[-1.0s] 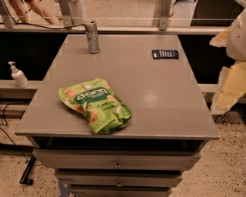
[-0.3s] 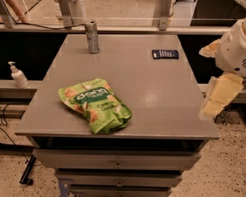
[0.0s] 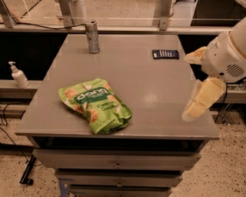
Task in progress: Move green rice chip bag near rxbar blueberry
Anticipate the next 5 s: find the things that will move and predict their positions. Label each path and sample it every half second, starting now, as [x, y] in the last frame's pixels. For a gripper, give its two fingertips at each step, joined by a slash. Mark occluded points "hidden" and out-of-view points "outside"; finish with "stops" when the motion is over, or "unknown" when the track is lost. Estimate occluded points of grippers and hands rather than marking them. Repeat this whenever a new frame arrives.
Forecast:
green rice chip bag: [96, 105] [96, 105] [96, 105] [96, 105] [96, 104] [95, 102] [103, 95] [119, 85] [141, 71] [149, 73] [162, 73]
robot gripper with yellow fingers: [185, 58]/[186, 118] [160, 68]/[160, 123] [136, 77]/[136, 131] [123, 79]/[120, 133] [117, 84]/[114, 130] [115, 91]/[111, 123] [122, 89]/[119, 111] [137, 79]/[135, 96] [159, 65]/[157, 81] [167, 67]/[165, 83] [179, 67]/[178, 83]

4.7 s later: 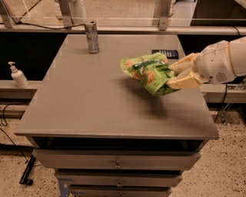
green rice chip bag: [151, 73] [167, 72] [182, 72] [192, 71] [191, 71] [189, 71] [186, 71] [183, 72] stops
robot gripper with yellow fingers: [169, 67]/[167, 83] [185, 67]/[183, 82] [200, 67]/[198, 81] [209, 68]/[208, 81] [208, 69]/[207, 82] [206, 67]/[204, 84] [199, 62]/[196, 90] [193, 57]/[189, 96] [198, 50]/[193, 95] [210, 39]/[204, 89] [227, 23]/[219, 82]

